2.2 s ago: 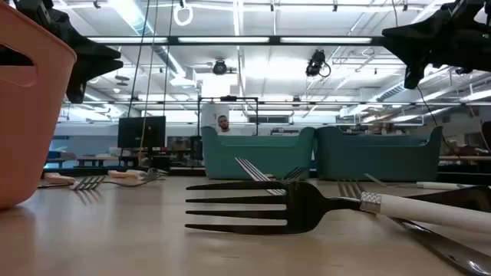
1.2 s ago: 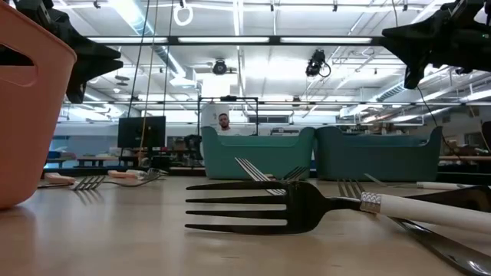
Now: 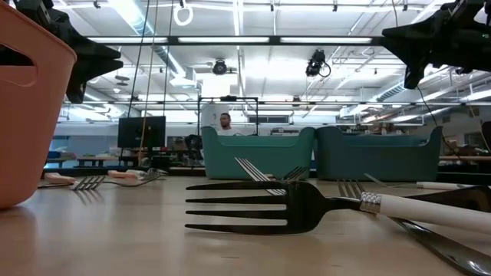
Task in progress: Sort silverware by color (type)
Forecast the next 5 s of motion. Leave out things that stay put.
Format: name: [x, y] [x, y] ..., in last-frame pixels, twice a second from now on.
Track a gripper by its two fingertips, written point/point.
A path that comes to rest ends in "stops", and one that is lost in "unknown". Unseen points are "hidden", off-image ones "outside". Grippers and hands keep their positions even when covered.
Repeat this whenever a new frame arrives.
robot's left gripper: [124, 63]/[122, 54] [124, 64]/[123, 55] [124, 64]/[123, 55] [125, 68]/[125, 58] [124, 53]/[123, 43] [118, 31]/[116, 20] outside outside outside stops
robot's right gripper: [382, 34]/[378, 41] [382, 34]/[378, 41] [382, 34]/[378, 42] [382, 28]/[379, 37] [382, 30]/[379, 38] [379, 35]/[377, 46] outside/[377, 5] [349, 33]/[352, 42] [394, 113]/[400, 118] [413, 163]/[418, 163] [410, 183]/[413, 181]

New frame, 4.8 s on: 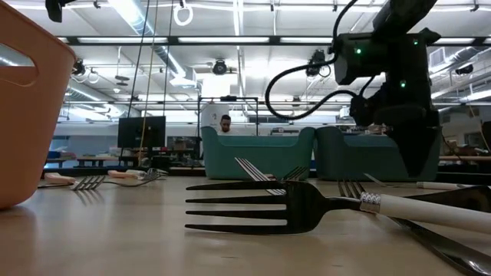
white-handled fork: [421, 184] [419, 184] [417, 183] [415, 183] [336, 123] [262, 71] [265, 126] hidden hidden hidden hidden
robot's left gripper: outside outside outside outside outside outside outside outside [116, 2]/outside [149, 30]/[151, 24] [171, 62]/[172, 53]
robot's right gripper: [412, 176]/[416, 175] [417, 193]/[422, 191] [416, 192]/[417, 192] [406, 184]/[406, 184] [321, 128]/[322, 128] [258, 67]/[259, 67] [259, 124]/[260, 124] [260, 108]/[262, 107] [277, 38]/[281, 40] [287, 5]/[291, 10] [291, 11]/[294, 17]

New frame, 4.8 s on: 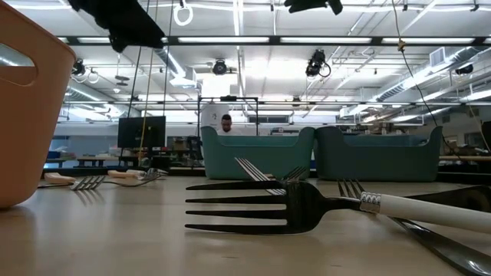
peach-handled fork: [73, 182] [73, 182] [73, 182] [73, 182] [73, 182] [74, 182] [74, 182] [86, 166] [151, 86] hidden hidden
robot's left gripper: [165, 48]/[166, 38] [167, 72]/[170, 62] [130, 111]/[142, 104] [90, 131]/[109, 127] [57, 151]/[82, 151] [61, 168]/[86, 168] [56, 186]/[80, 188] [73, 187]/[81, 188] [137, 113]/[142, 112] outside outside
robot's right gripper: [286, 5]/[290, 11] [306, 29]/[309, 34] [314, 37]/[317, 40] [316, 40]/[318, 43] [315, 43]/[317, 45] [316, 45]/[318, 47] [319, 47]/[321, 49] [319, 47]/[321, 49] [321, 52]/[322, 53] [323, 56]/[327, 58] [318, 51]/[324, 55]

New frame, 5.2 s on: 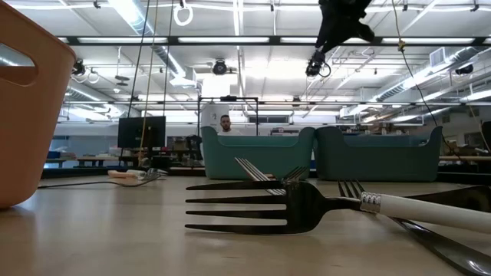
all-metal fork: [282, 179] [282, 179] [282, 179] [282, 179] [282, 179] [285, 181] [290, 182] [291, 183] [295, 184] stops
peach-handled fork: [281, 179] [281, 179] [281, 179] [281, 179] [281, 179] [284, 179] [290, 180] [292, 180] [295, 180] [297, 180] [300, 180]
robot's left gripper: outside outside outside [111, 46]/[116, 36] [156, 43]/[162, 33] stops
robot's right gripper: [316, 47]/[322, 52] [314, 38]/[320, 46] [269, 78]/[276, 85] [256, 137]/[264, 142] [253, 163]/[260, 166] [255, 174]/[262, 177] [260, 181]/[266, 182] [263, 181]/[263, 182] [273, 180]/[278, 183] [284, 184]/[289, 185] [289, 194]/[292, 194]

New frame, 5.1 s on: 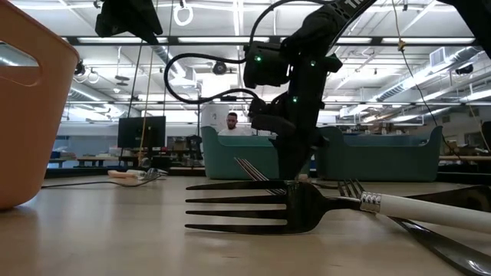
all-metal fork: [298, 184] [293, 151] [291, 82] [303, 37] [315, 53] [345, 93] [362, 124] [367, 133] hidden hidden hidden
peach-handled fork: [301, 180] [315, 181] [336, 182] stops
robot's left gripper: [157, 42]/[162, 33] [158, 42]/[162, 32] [192, 39]/[198, 31] [190, 39]/[197, 36] [184, 44]/[190, 41] [181, 48]/[187, 46] [177, 52]/[184, 49] [181, 63]/[187, 61] [192, 56]/[197, 52] [186, 56]/[189, 52] [178, 53]/[180, 47]
robot's right gripper: [290, 194]/[290, 194] [291, 166]/[291, 166] [279, 54]/[279, 54] [303, 22]/[303, 22] [315, 62]/[315, 62] [344, 95]/[344, 95] [363, 129]/[363, 129] [364, 131]/[365, 131] [348, 107]/[351, 108] [338, 93]/[342, 98] [338, 109]/[344, 114]

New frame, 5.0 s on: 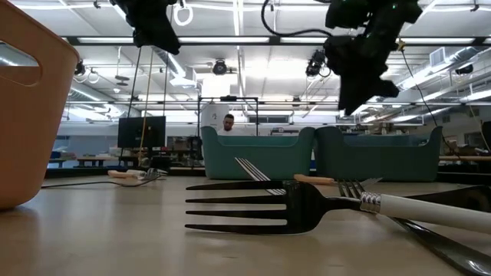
peach-handled fork: hidden hidden hidden hidden hidden hidden hidden hidden [408, 116] [281, 63] [269, 54]
robot's left gripper: [178, 53]/[180, 47] [175, 58]/[177, 52] [178, 93]/[181, 90] [198, 87]/[202, 82] [198, 86]/[202, 82] [198, 86]/[202, 82] [198, 86]/[202, 82] [196, 87]/[199, 84] [201, 85]/[204, 80] [241, 50]/[246, 41] [260, 62]/[266, 53]
robot's right gripper: [338, 109]/[344, 114] [304, 95]/[310, 103] [314, 102]/[319, 109] [477, 103]/[480, 112] outside outside outside outside [400, 116]/[401, 117] [273, 41]/[273, 42] [268, 47]/[268, 49]

